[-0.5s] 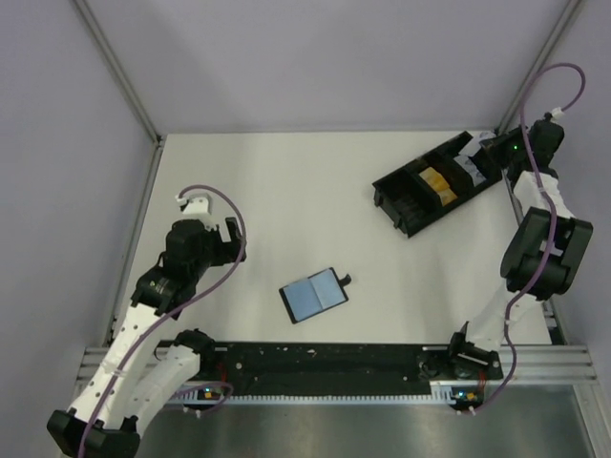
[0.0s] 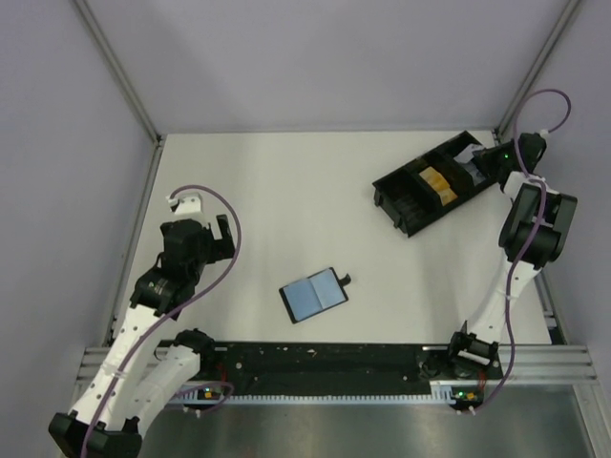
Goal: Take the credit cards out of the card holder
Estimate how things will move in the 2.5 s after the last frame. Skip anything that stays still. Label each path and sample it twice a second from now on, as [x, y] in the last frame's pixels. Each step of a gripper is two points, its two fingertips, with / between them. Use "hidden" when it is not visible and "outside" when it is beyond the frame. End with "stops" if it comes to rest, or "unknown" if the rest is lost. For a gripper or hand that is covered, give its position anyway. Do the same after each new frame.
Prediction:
robot's left gripper: [195, 242]/[230, 237] [194, 242]/[229, 236] [190, 242]/[225, 236] [175, 244]/[210, 234] [145, 252]/[178, 236] [142, 254]/[176, 237]
robot's right gripper: [475, 153]/[475, 153] [470, 150]/[471, 156] [479, 142]/[490, 167] [485, 157]/[507, 179] [491, 204]/[530, 217] [493, 218]/[533, 234]

